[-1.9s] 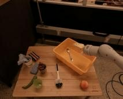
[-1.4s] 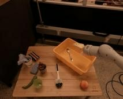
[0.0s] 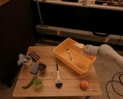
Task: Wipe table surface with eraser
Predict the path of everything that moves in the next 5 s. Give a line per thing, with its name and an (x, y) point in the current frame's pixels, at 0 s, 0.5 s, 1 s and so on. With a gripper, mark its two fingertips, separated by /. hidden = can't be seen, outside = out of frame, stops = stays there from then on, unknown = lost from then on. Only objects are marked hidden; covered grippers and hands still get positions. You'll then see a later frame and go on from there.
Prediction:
robot's right gripper: (74, 45)/(80, 52) (74, 44)/(80, 52) (68, 42)/(75, 47) (51, 42)/(62, 42) (37, 45)/(48, 41) (32, 46)/(43, 41) (35, 47)/(45, 40) (29, 50)/(38, 43) (25, 55)/(33, 47) (28, 56)/(36, 49) (27, 57)/(36, 51)

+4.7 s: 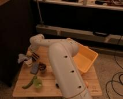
black and white striped eraser: (34, 56) (34, 56) (34, 56) (34, 56) (34, 56) (34, 56) (34, 57) (36, 56) (41, 57) (46, 60) (43, 62)
robot's right gripper: (28, 56)/(36, 50) (27, 58)/(35, 51) (28, 55)/(36, 48) (27, 54)/(36, 47) (29, 52)/(38, 46) (29, 55)/(38, 48) (29, 57)/(38, 51) (32, 56)/(36, 53) (40, 55)/(41, 55) (47, 57)/(47, 57) (42, 60)/(43, 60)

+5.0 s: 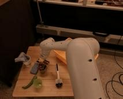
black and white striped eraser: (43, 62) (37, 64) (37, 57) (41, 57) (45, 57) (47, 60) (41, 63) (38, 62) (41, 57) (47, 57) (46, 60)
metal cup: (43, 70) (37, 74) (35, 73) stops
bunch of dark grapes: (42, 67) (32, 76) (28, 75) (28, 75) (28, 75) (28, 75) (28, 76) stops
blue-gray sponge: (35, 69) (35, 69) (35, 67) (35, 67) (36, 67) (35, 67) (32, 69) (29, 70) stops
long green pepper: (30, 83) (28, 84) (34, 87) stops
robot's right gripper: (42, 60)/(43, 60) (36, 62)/(36, 61) (37, 56)/(37, 55) (42, 51)/(42, 51) (45, 54)/(46, 54) (48, 57)/(48, 57) (40, 61)/(41, 61) (36, 60)/(37, 60) (40, 54)/(41, 54) (47, 54)/(47, 54) (47, 58)/(47, 57)

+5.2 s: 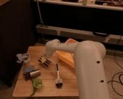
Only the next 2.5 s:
black and white striped eraser: (44, 62) (37, 61) (40, 58) (42, 55) (43, 59) (44, 62)
robot's right gripper: (44, 60)/(44, 59) (36, 60)/(37, 59) (36, 55)/(37, 54) (43, 53)/(43, 52) (45, 55)/(46, 55) (44, 60)/(44, 59)

